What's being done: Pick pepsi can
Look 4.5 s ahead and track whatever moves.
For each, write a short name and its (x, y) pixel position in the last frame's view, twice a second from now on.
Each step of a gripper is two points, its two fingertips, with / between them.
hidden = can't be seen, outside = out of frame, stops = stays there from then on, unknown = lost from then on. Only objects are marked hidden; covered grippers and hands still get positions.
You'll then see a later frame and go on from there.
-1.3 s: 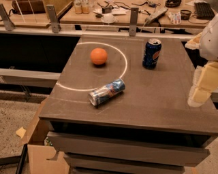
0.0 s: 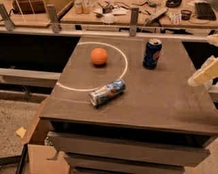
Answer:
blue pepsi can: (152, 54) (152, 54) (152, 54) (152, 54) (152, 54) (152, 54) (152, 54) (150, 53) (146, 49) (142, 46)
robot gripper: (190, 82)/(208, 39) (184, 79)/(201, 42) (180, 77)/(198, 43) (174, 77)/(193, 44) (163, 75)/(182, 46) (154, 73)/(174, 46) (146, 69)/(165, 48) (143, 60)/(156, 48) (138, 54)/(149, 44) (134, 50)/(145, 41)

